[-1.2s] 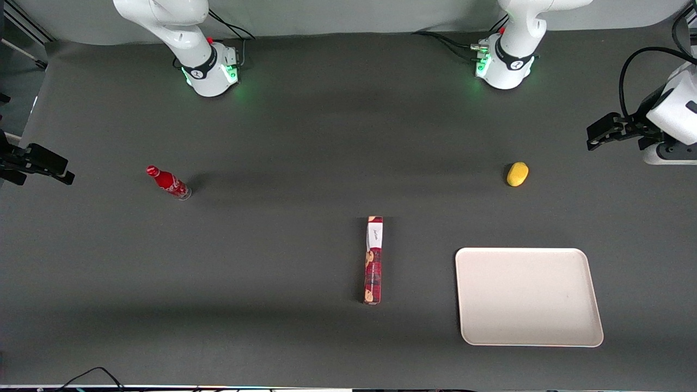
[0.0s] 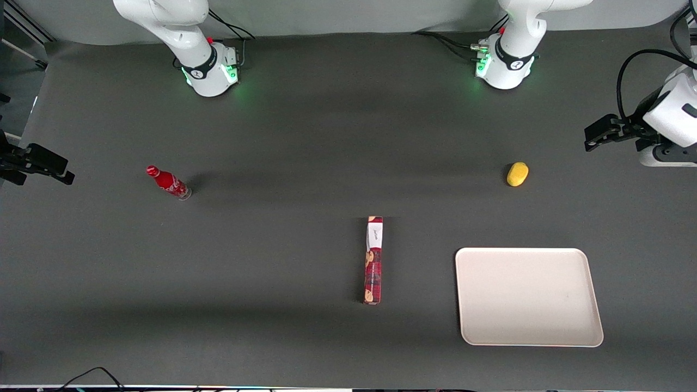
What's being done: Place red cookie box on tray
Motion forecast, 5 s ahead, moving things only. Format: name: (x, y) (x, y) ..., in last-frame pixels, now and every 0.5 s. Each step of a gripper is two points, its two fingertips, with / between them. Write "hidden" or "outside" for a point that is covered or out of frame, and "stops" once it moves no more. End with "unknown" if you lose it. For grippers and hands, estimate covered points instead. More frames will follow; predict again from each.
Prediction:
red cookie box: (374, 260) (374, 260) (374, 260) (374, 260) (374, 260) (374, 260) (374, 260) (373, 260) (376, 262) (416, 258) (460, 223)
gripper: (587, 147)/(634, 147) (533, 160)/(576, 164) (462, 195)/(502, 200) (403, 222)/(438, 226) (380, 236)/(411, 241) (363, 247)/(394, 253) (360, 249)/(390, 255) (361, 251)/(381, 256) (372, 256)/(377, 257) (417, 251)/(422, 252) (458, 212)/(463, 213)

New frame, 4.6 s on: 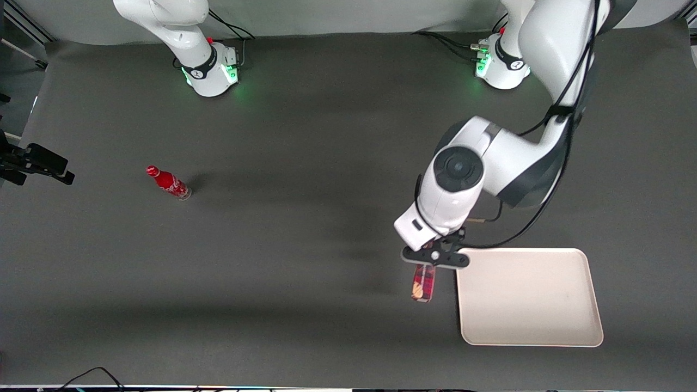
red cookie box: (428, 256) (473, 215) (546, 222) (611, 240) (616, 279) (592, 301) (589, 301) (586, 302) stops
gripper: (427, 241)/(432, 242) (467, 203)/(472, 204) (539, 206)/(545, 207) (606, 232)/(612, 233) (611, 268)/(616, 269) (586, 293)/(591, 293) (582, 298)/(586, 298) (576, 296)/(580, 296) (567, 297)/(594, 296) (567, 298)/(599, 297) (579, 263)/(616, 262)

